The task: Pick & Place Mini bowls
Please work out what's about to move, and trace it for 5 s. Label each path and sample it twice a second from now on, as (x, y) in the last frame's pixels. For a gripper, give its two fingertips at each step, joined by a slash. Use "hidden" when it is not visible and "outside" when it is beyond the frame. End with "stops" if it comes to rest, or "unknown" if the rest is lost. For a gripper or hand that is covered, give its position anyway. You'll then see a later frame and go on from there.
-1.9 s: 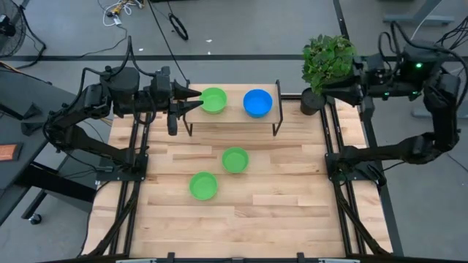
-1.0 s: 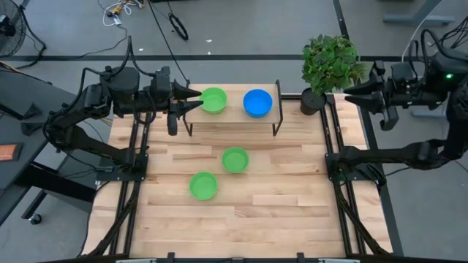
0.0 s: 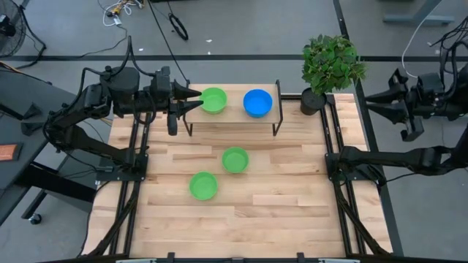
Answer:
robot's left gripper: (202, 93)/(203, 101) (202, 93)/(203, 101) (202, 93)/(203, 101) (202, 93)/(203, 101) (202, 93)/(203, 101) (202, 94)/(203, 102) (209, 104)/(210, 111) (223, 112)/(225, 117) (234, 118)/(236, 123) (241, 115)/(243, 121) (244, 117)/(247, 122)
robot's right gripper: (365, 106)/(363, 99) (364, 108)/(362, 102) (359, 108)/(359, 104) (359, 110)/(359, 110) (363, 110)/(363, 110) stops

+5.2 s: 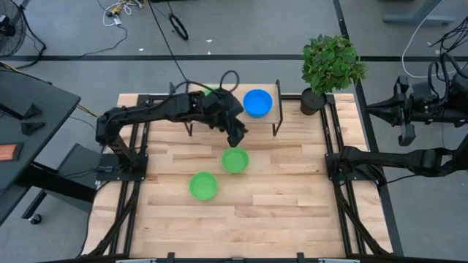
robot's left gripper: (245, 126)/(247, 131) (233, 138)/(236, 142) (227, 146)/(232, 149) (226, 153)/(231, 156) (222, 156)/(227, 159) (220, 160)/(225, 163) (222, 161)/(227, 163) (233, 161)/(238, 162) (224, 163)/(230, 163) (221, 164)/(226, 164) (220, 164)/(226, 164)

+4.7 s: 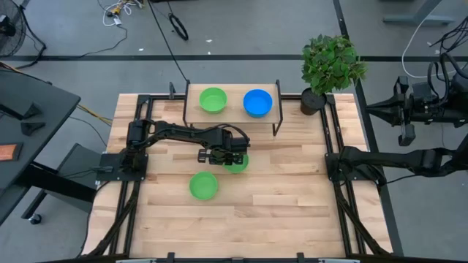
green mini bowl: (235, 160) (235, 160) (235, 161) (235, 163) (236, 164) (240, 158) (244, 138) (241, 112) (227, 98) (220, 92) (215, 94)
robot's left gripper: (220, 163)/(226, 164) (220, 164)/(225, 165) (220, 164)/(224, 164) (222, 164)/(222, 164) (221, 163)/(221, 163) (226, 155)/(226, 155) (232, 133)/(232, 133) (227, 106)/(227, 106) (215, 93)/(215, 93) (207, 91)/(207, 91) (201, 89)/(201, 89)

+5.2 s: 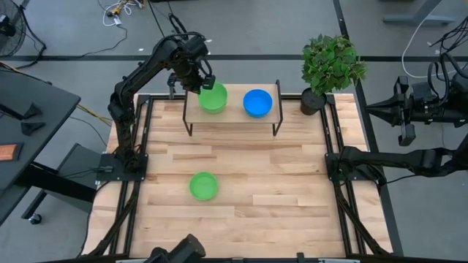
robot's left gripper: (199, 93)/(199, 93) (198, 93)/(198, 93) (199, 93)/(199, 93) (198, 93)/(199, 93) (197, 93)/(199, 93) (196, 92)/(200, 92) (197, 90)/(201, 91) (210, 93)/(210, 93) (232, 84)/(232, 84) (220, 89)/(220, 89) (216, 88)/(216, 88)

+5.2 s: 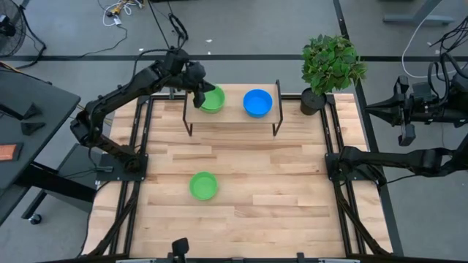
robot's left gripper: (215, 88)/(215, 88) (208, 90)/(208, 90) (203, 89)/(203, 89) (202, 92)/(202, 92) (201, 94)/(201, 94) (198, 96)/(198, 96) (199, 98)/(199, 98) (207, 125)/(207, 125) (207, 151)/(207, 151) (208, 158)/(210, 161) (205, 161)/(209, 167)

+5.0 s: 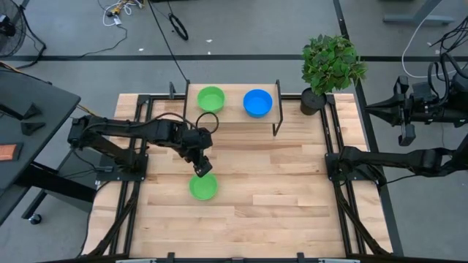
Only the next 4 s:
robot's left gripper: (205, 161)/(209, 167) (198, 169)/(203, 176) (195, 174)/(200, 182) (188, 178)/(192, 185) (188, 179)/(194, 185) (189, 177)/(196, 182) (188, 176)/(194, 181) (194, 174)/(199, 180) (187, 174)/(194, 179)

